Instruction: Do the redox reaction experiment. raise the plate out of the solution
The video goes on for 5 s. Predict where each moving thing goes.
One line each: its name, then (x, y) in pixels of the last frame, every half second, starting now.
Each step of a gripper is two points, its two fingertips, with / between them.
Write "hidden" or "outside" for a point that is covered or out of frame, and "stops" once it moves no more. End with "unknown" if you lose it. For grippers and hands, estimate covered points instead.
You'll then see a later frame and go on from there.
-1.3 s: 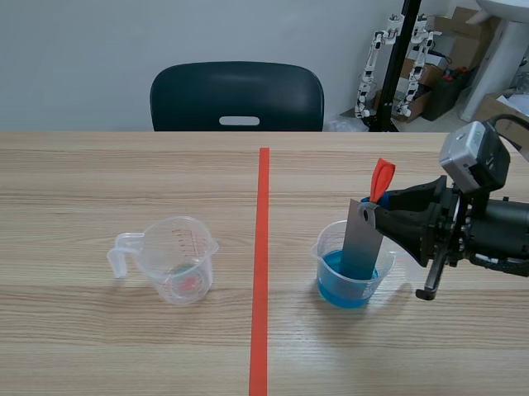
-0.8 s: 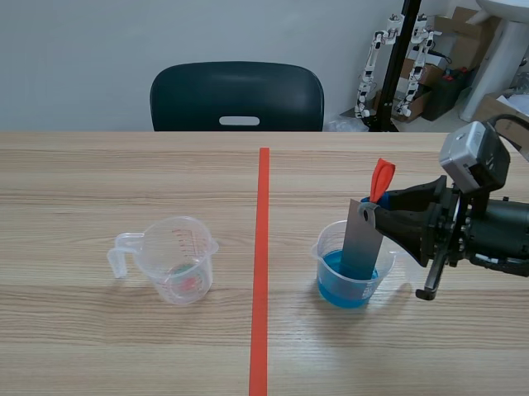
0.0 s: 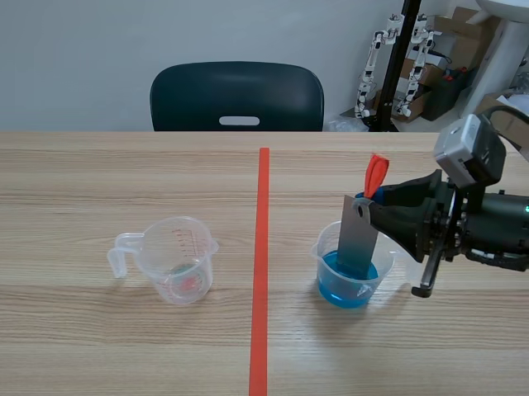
metal plate with red tab: (360, 226) (359, 195) (376, 172) (393, 149) (397, 133) (400, 120) stops
robot's left gripper: outside outside (22, 353)/outside (118, 280)/(118, 280) (156, 217)/(156, 217) (207, 187)/(207, 187) (247, 175)/(247, 175) (286, 165)/(286, 165) (312, 184)/(312, 184) (309, 189)/(309, 189) (324, 197)/(324, 197)
robot's right gripper: (363, 199)/(364, 198) (365, 162)/(366, 161) (377, 135)/(377, 134) (397, 106)/(397, 104) (413, 63)/(413, 61) (413, 55)/(413, 54) stops

